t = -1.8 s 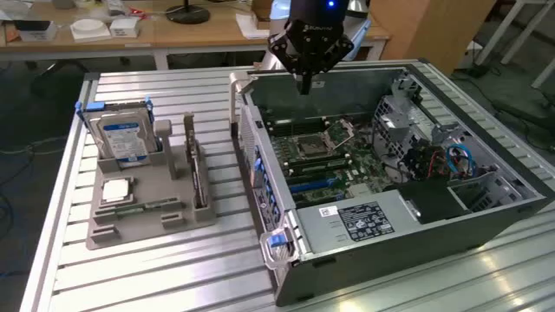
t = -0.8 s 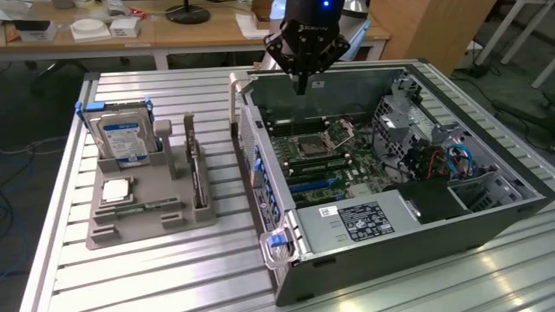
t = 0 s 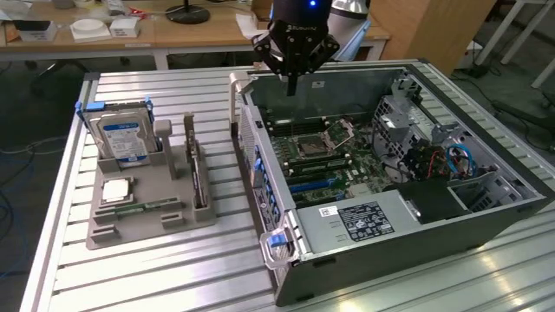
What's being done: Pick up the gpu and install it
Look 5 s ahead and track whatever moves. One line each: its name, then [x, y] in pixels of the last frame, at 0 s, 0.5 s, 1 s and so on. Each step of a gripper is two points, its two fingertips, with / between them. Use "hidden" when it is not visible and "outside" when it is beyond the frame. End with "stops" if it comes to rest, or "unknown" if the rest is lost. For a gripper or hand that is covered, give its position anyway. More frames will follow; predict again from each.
gripper: [289, 92]/[289, 92] [284, 93]/[284, 93] [278, 93]/[278, 93] [271, 94]/[271, 94] [265, 95]/[265, 95] [258, 95]/[258, 95] [251, 96]/[251, 96] [243, 97]/[243, 97] [235, 97]/[234, 97] [226, 98]/[226, 98] [217, 99]/[217, 99]

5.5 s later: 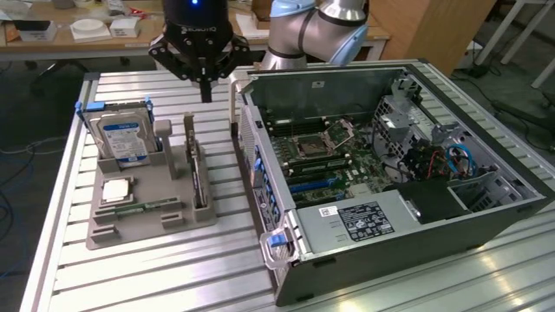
gripper: [208, 100]/[207, 100] [198, 101]/[197, 101] [188, 102]/[188, 102] [180, 103]/[180, 103] [180, 103]/[179, 103] [180, 103]/[179, 103] [180, 103]/[179, 103] [186, 103]/[173, 103] [190, 102]/[169, 104] [190, 103]/[168, 105] [190, 106]/[168, 109]

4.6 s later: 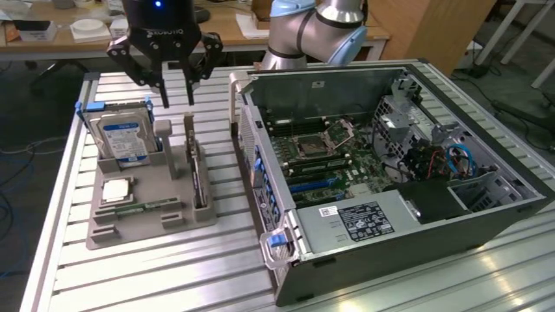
gripper: [190, 103]/[168, 105] [190, 107]/[168, 110] [191, 111]/[169, 115] [191, 117]/[170, 120] [192, 121]/[171, 125] [193, 126]/[172, 129] [194, 130]/[173, 133] [194, 135]/[174, 137] [195, 139]/[175, 142] [198, 144]/[174, 147] [200, 148]/[173, 151]

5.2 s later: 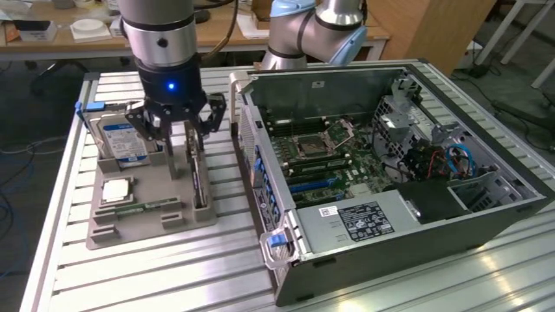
gripper: [201, 149]/[173, 153] [201, 152]/[174, 157] [202, 155]/[175, 160] [203, 159]/[176, 164] [208, 162]/[182, 167] [208, 165]/[183, 170] [209, 168]/[183, 172] [209, 171]/[184, 174] stops

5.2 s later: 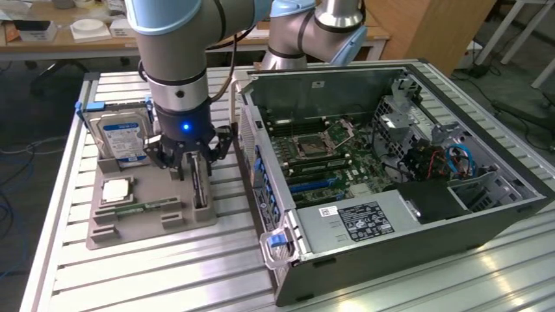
graphics card with metal bracket: [195, 166] [195, 166] [195, 166] [195, 166] [195, 166] [195, 166] [195, 164] [194, 159] [193, 153] [192, 147] [191, 141]
gripper: [209, 173]/[184, 177] [209, 173]/[185, 177] [202, 175]/[191, 177] [201, 175]/[192, 177] [201, 175]/[192, 177] [201, 175]/[192, 177] [201, 173]/[192, 175] [200, 169]/[191, 170] [199, 163]/[190, 164] [198, 156]/[189, 157] [197, 150]/[188, 152]

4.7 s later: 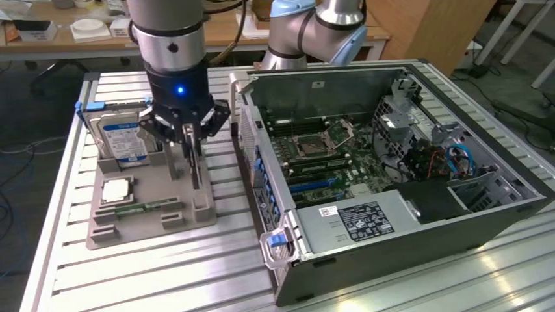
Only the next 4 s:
graphics card with metal bracket: [192, 145] [191, 138] [189, 130] [188, 124] [188, 118] [186, 111] [186, 105] [185, 99] [184, 92]
gripper: [198, 154]/[188, 155] [197, 147]/[187, 149] [196, 139]/[186, 140] [195, 133]/[185, 134] [194, 127]/[184, 129] [193, 120]/[182, 121] [192, 113]/[181, 115] [191, 107]/[180, 108] [190, 99]/[179, 100]

